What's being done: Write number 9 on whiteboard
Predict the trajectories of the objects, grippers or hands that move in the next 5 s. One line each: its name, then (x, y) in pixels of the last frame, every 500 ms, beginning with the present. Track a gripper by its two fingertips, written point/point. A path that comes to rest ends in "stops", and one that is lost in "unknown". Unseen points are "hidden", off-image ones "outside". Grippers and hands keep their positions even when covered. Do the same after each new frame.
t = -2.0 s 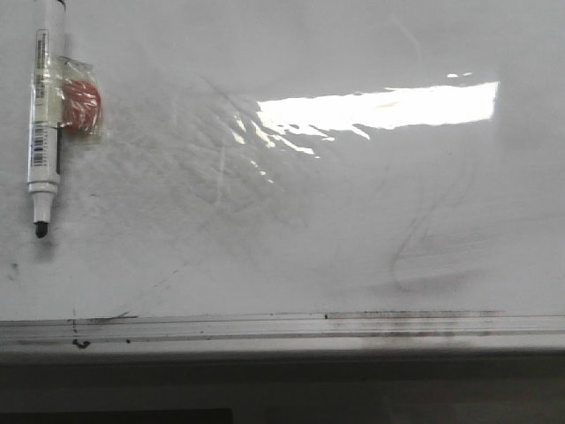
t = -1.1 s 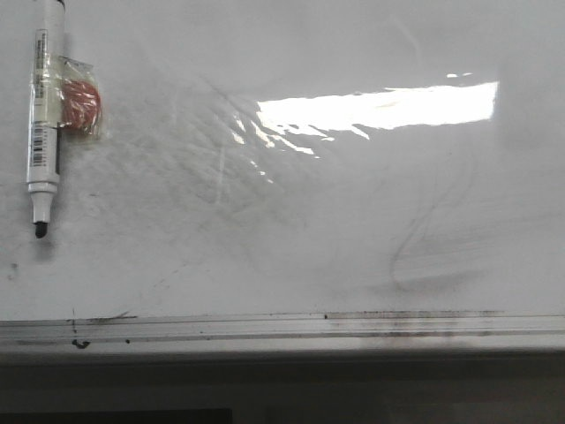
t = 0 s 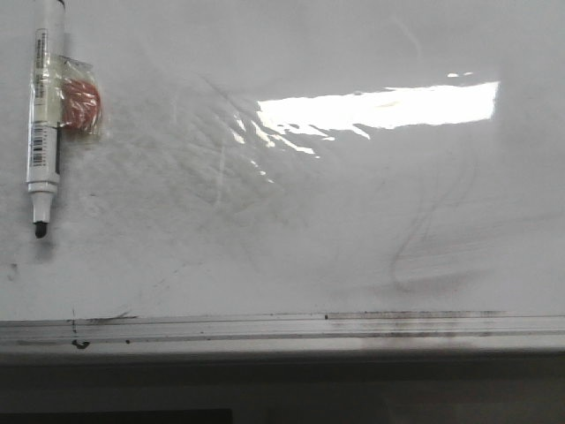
white marker with taped red magnet: (51, 111) (51, 111) (51, 111) (51, 111) (53, 111) (63, 113) (111, 126) (203, 91) (205, 105) (207, 115) (230, 24)
left gripper: outside outside outside outside (64, 152)/(40, 157) (88, 147)/(58, 154) (112, 178)/(85, 172) (176, 165)/(157, 125) (182, 177)/(164, 131) (182, 181)/(168, 136) (26, 32)/(0, 4)
right gripper: outside outside outside outside outside outside outside (434, 34)/(484, 37) (194, 74)/(265, 71) (208, 96)/(258, 93) (247, 2)/(290, 5)

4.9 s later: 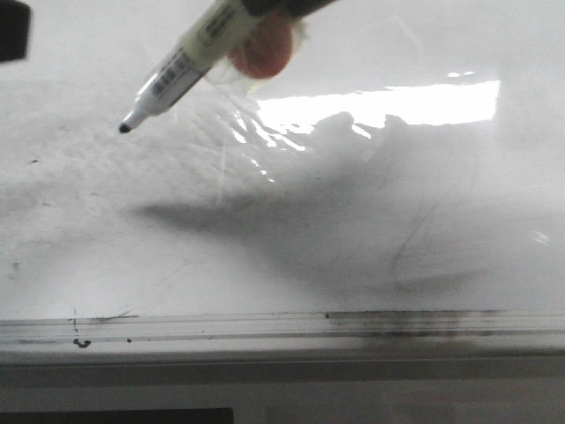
white marker with taped red magnet: (230, 24) hidden hidden (296, 111) (232, 105) (208, 125) (207, 121) (111, 131) (72, 136) stops
left gripper: (26, 32)/(0, 4) outside outside outside (105, 183)/(78, 113) (209, 221)/(172, 157) (204, 207)/(168, 163) (128, 185)/(96, 178) (99, 178)/(68, 187) (68, 120)/(41, 143) outside
right gripper: (247, 2)/(290, 5) outside outside (296, 85)/(337, 87) (235, 69)/(284, 71) (207, 81)/(263, 83) (205, 71)/(263, 74) (269, 24)/(321, 21) (298, 4)/(348, 0) (302, 3)/(351, 0) outside

